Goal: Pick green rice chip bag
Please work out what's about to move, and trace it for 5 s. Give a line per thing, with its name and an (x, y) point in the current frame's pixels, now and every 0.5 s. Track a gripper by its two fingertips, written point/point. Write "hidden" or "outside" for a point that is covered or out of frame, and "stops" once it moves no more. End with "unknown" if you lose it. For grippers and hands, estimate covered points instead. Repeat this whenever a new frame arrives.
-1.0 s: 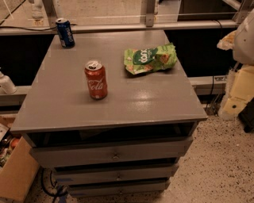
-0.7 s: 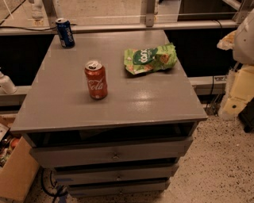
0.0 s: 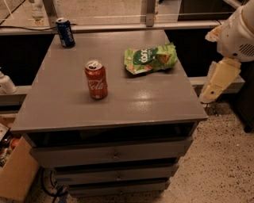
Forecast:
green rice chip bag: (150, 59) (150, 59) (150, 59) (150, 59) (150, 59) (150, 58) (150, 55) (150, 52) (151, 50) (149, 47) (148, 38)
robot gripper: (204, 100)/(207, 38) (187, 85)/(193, 28) (171, 76)/(179, 24) (160, 72)/(170, 25) (153, 68)/(163, 27) (152, 66)/(161, 32) (154, 60)/(160, 38) (156, 54)/(159, 43) (157, 51)/(159, 45) (156, 48)/(158, 42) (155, 39)/(157, 32)

